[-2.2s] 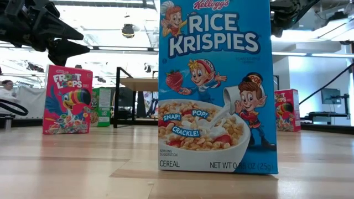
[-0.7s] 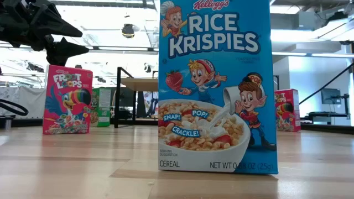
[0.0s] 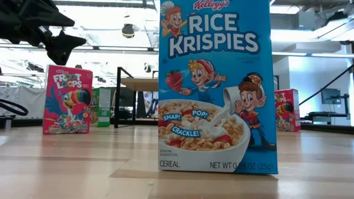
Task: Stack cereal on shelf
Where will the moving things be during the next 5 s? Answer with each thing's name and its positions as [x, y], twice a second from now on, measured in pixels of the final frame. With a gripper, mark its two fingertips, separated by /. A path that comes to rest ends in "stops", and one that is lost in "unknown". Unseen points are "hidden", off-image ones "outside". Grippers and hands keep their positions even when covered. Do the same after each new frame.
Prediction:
robot's left gripper: [85, 40]/[74, 24] [88, 36]/[70, 14] [94, 35]/[89, 16] [93, 25]/[80, 1] [106, 16]/outside [131, 28]/[128, 9] [153, 48]/[154, 35] [166, 67]/[170, 60] [170, 81]/[177, 77] [173, 84]/[178, 79] [175, 81]/[179, 78]
robot's right gripper: [210, 10]/[217, 24] [210, 10]/[217, 24] [210, 7]/[217, 22] [210, 0]/[217, 16] outside/[213, 4] outside/[214, 3] outside/[214, 3] outside/[214, 4] outside/[214, 4] stops

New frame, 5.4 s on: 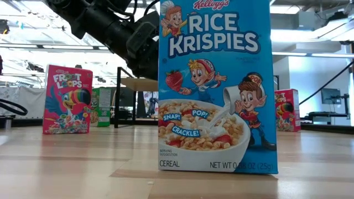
robot's left gripper: [175, 81]/[179, 78] [175, 53]/[178, 48] [160, 14]/[163, 12] [160, 20]/[163, 18] [176, 45]/[178, 43] [178, 51]/[179, 49] [175, 55]/[176, 53] [174, 55]/[176, 53] [172, 48]/[175, 45] [162, 58]/[161, 54] [165, 66]/[165, 63]
robot's right gripper: outside/[215, 5] outside/[216, 0] outside outside/[216, 1] outside outside stops

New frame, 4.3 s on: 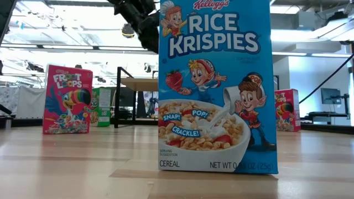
robot's left gripper: [162, 54]/[163, 51] [164, 65]/[164, 62] [167, 64]/[168, 62] [169, 63]/[170, 61] [170, 61]/[172, 59] [169, 62]/[172, 60] [167, 61]/[169, 58] [156, 32]/[156, 26] outside outside outside

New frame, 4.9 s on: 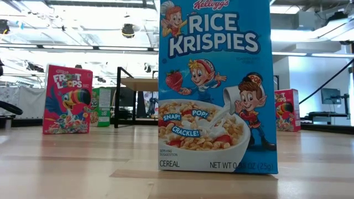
robot's right gripper: outside/[213, 0] outside/[220, 9] outside/[231, 18] outside/[234, 15] [233, 27]/[241, 46] [235, 62]/[246, 76] [233, 69]/[243, 84] [234, 65]/[244, 78] [233, 72]/[246, 83] [230, 79]/[244, 89] [229, 82]/[244, 92]

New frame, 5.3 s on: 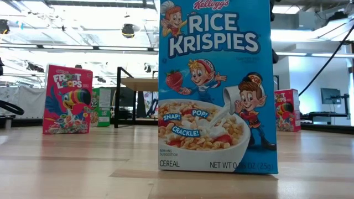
robot's right gripper: [232, 84]/[241, 90] [234, 82]/[240, 88] [225, 67]/[231, 73] [228, 64]/[233, 71] [232, 59]/[234, 72] [233, 62]/[223, 74] [235, 61]/[215, 71] [242, 74]/[221, 82] [248, 77]/[219, 83] [229, 72]/[202, 78] [243, 115]/[211, 113]

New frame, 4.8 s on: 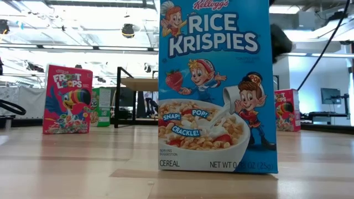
robot's right gripper: [240, 104]/[208, 103] [242, 127]/[210, 121] [236, 128]/[206, 122] [230, 135]/[204, 124] [227, 134]/[209, 125] [224, 127]/[208, 119] [227, 127]/[210, 119] [222, 117]/[206, 111] [217, 116]/[201, 110] [221, 117]/[197, 110] [219, 119]/[195, 114]

